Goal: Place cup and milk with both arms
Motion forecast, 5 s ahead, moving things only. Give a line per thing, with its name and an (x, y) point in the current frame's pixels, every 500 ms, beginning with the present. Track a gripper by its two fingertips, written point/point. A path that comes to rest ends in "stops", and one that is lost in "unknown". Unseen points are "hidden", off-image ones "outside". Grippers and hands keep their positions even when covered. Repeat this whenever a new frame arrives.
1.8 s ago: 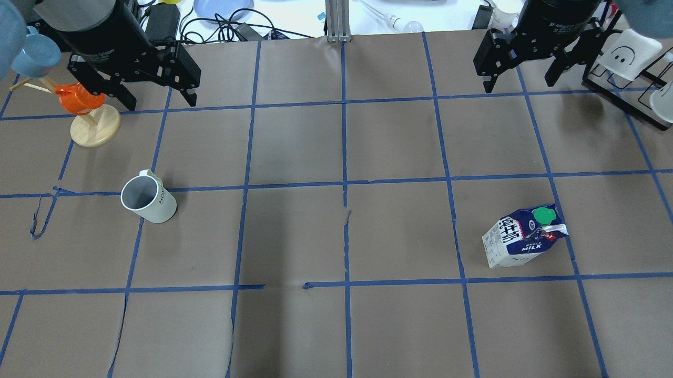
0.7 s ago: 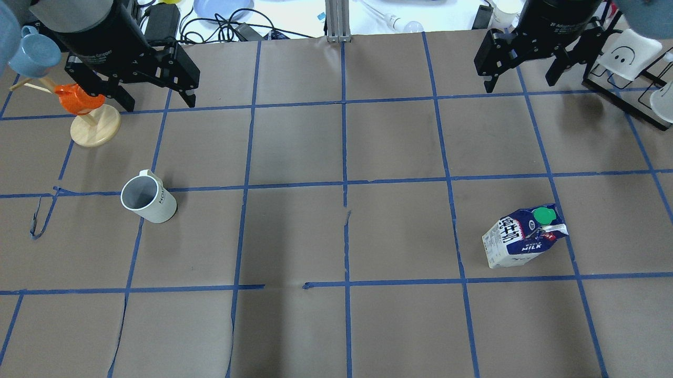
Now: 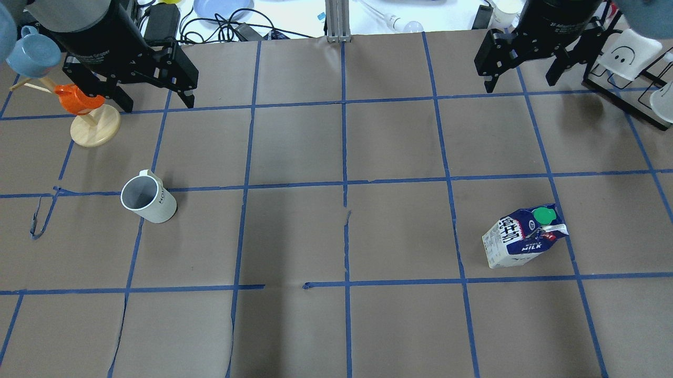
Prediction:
white mug: (148, 197) (148, 197) (148, 197) (148, 197) (149, 197) (153, 197) (160, 197) (227, 187) (307, 197) (333, 220) (342, 224)
robot's left gripper: (133, 108)/(189, 103) (130, 107)/(187, 102) (117, 119)/(168, 117) (126, 167)/(167, 164) (140, 182)/(176, 179) (157, 192)/(173, 190) (166, 189)/(168, 189) (229, 177)/(231, 177) (319, 189)/(321, 189) (349, 212)/(351, 212) (349, 212)/(358, 210)
robot's right gripper: (490, 87)/(547, 81) (490, 87)/(547, 81) (491, 87)/(547, 81) (489, 87)/(546, 81) (489, 88)/(546, 82) (489, 88)/(546, 82) (492, 97)/(548, 91) (491, 101)/(547, 95) stops

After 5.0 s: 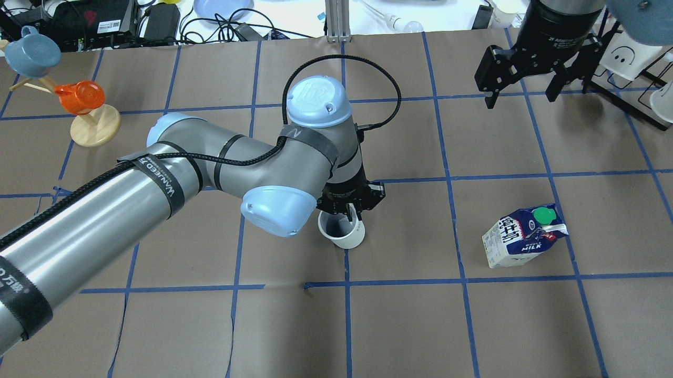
blue and white milk carton: (523, 236) (523, 236) (523, 236) (523, 236) (523, 236) (515, 220) (505, 198) (496, 177) (472, 180) (441, 196) (410, 212)
robot's left gripper: (351, 215)/(357, 214) (292, 168)/(329, 161) (177, 127)/(228, 123) (138, 105)/(193, 99) (124, 108)/(181, 105) (125, 110)/(181, 107) (127, 110)/(183, 108) stops
robot's right gripper: (491, 103)/(547, 97) (492, 112)/(548, 106) (516, 150)/(570, 141) (522, 206)/(571, 198) (516, 227)/(559, 221) (528, 230)/(550, 227) (533, 212)/(554, 209) (508, 166)/(529, 164) (436, 171)/(457, 170) (392, 204)/(412, 204) (388, 211)/(409, 211)

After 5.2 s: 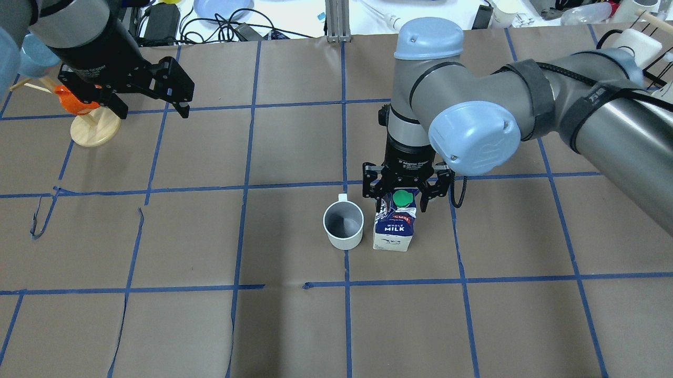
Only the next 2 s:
robot's right gripper: (381, 206)/(420, 206) (396, 144)/(448, 143) (408, 84)/(468, 85) (439, 75)/(499, 75) (459, 88)/(517, 86)

